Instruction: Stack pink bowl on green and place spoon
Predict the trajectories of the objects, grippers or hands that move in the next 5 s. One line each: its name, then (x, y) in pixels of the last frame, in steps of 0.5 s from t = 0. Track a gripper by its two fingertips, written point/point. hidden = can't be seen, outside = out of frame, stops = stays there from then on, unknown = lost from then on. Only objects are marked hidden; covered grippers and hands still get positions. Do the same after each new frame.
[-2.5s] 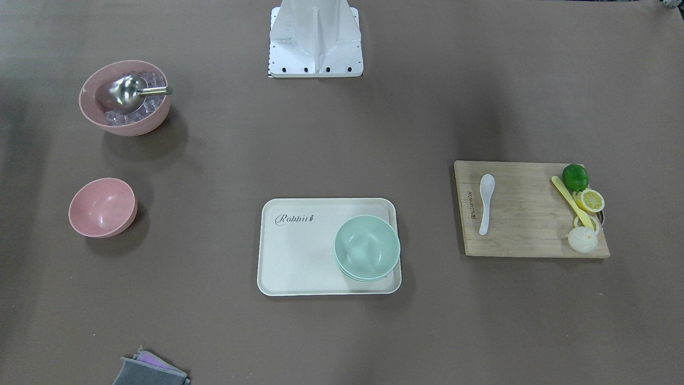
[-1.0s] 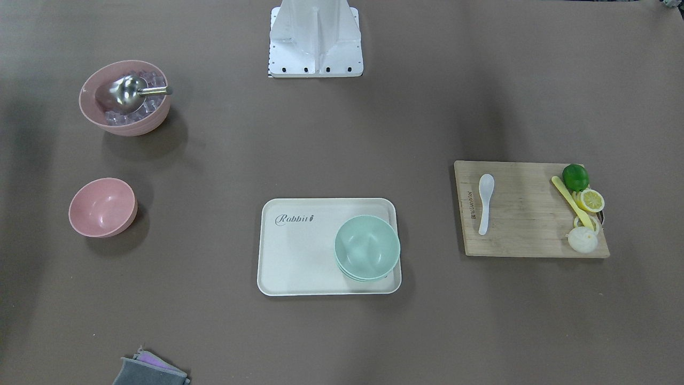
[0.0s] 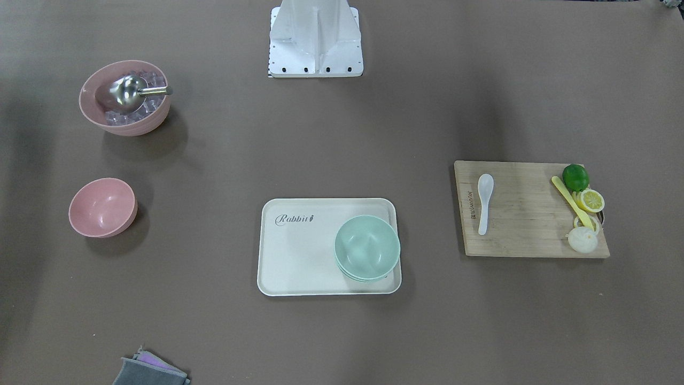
small pink bowl: (103, 207) (103, 207) (103, 207) (103, 207) (103, 207) (103, 208) (106, 208) (108, 209) (114, 210) (124, 213) (132, 216)
robot's left gripper: outside outside outside outside (674, 178)/(630, 171) (597, 185)/(556, 180) (585, 185)/(544, 180) (584, 185)/(543, 180) (581, 185)/(540, 180) (533, 190)/(492, 185) (522, 208)/(481, 201)
robot's right gripper: outside outside outside outside outside (69, 218)/(25, 218) (89, 223)/(51, 224) (91, 220)/(63, 221) (89, 216)/(87, 217) (101, 215)/(99, 215) (110, 219)/(108, 219)

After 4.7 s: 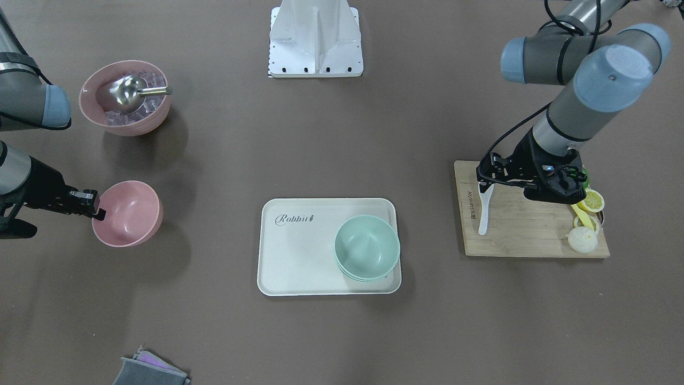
small pink bowl: (127, 214) (134, 217) (141, 219) (142, 220) (142, 220) (142, 220) (142, 220) (142, 220) (146, 220) (213, 222) (280, 223)
white soup spoon: (485, 202) (485, 202) (485, 202) (485, 202) (485, 202) (485, 202) (485, 202) (484, 201) (483, 200) (492, 200) (502, 201)
robot's left gripper: (524, 195)/(483, 190) (522, 213)/(482, 206) (514, 221)/(477, 213) (506, 221)/(473, 213) (500, 218)/(470, 211) (496, 217)/(472, 211) (493, 215)/(470, 210) (486, 214)/(476, 212) (481, 210)/(474, 208) (492, 210)/(485, 208) (503, 211)/(496, 209)
robot's right gripper: (104, 217)/(102, 217) (112, 220)/(111, 220) (118, 222)/(116, 222) (119, 222)/(117, 222) (119, 222)/(117, 222) (119, 222)/(117, 222) (119, 223)/(117, 223) (118, 223)/(117, 223) (119, 223)/(118, 223) (150, 228)/(149, 228) (236, 232)/(235, 232)

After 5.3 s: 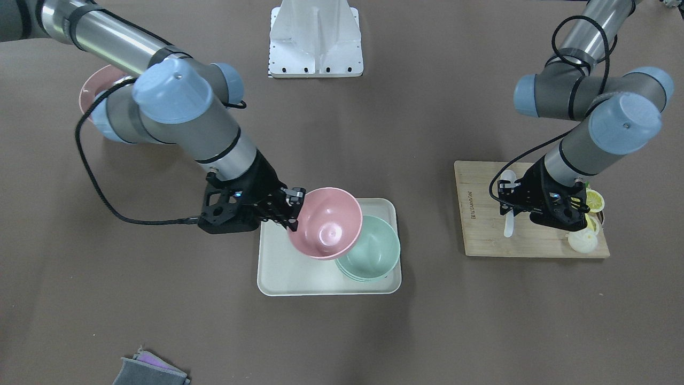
small pink bowl: (325, 224) (352, 227) (369, 231) (368, 239) (368, 245) stops
white soup spoon: (509, 201) (510, 204) (510, 206) (508, 207) (497, 211) (449, 224) (404, 235) (369, 244) (367, 254) (375, 257) (383, 257)
robot's left gripper: (509, 214)/(501, 212) (510, 217)/(503, 216) (510, 218)/(503, 217) (510, 218)/(503, 217) (502, 222)/(494, 220) (462, 234)/(454, 231) (396, 246)/(388, 243) (367, 254)/(359, 251) (369, 264)/(361, 261) (384, 269)/(360, 261) (459, 261)/(417, 249)
robot's right gripper: (298, 230)/(296, 230) (336, 235)/(335, 235) (338, 236)/(336, 236) (349, 241)/(330, 241) (356, 239)/(315, 238) (286, 238)/(247, 238) (240, 243)/(202, 244) (237, 244)/(199, 245) (237, 244)/(199, 244) (236, 244)/(198, 245) (157, 260)/(118, 258)

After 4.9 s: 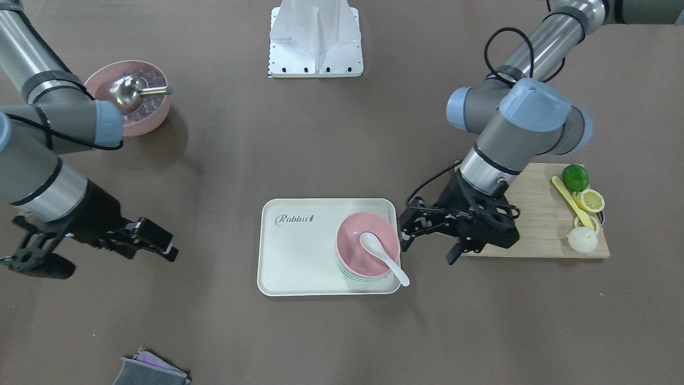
robot's left gripper: (444, 262)/(402, 250) (570, 247)/(530, 236) (677, 226)/(634, 218) outside/(677, 206) outside outside outside stops
robot's right gripper: (177, 257)/(139, 256) (35, 256)/outside outside outside outside outside outside stops

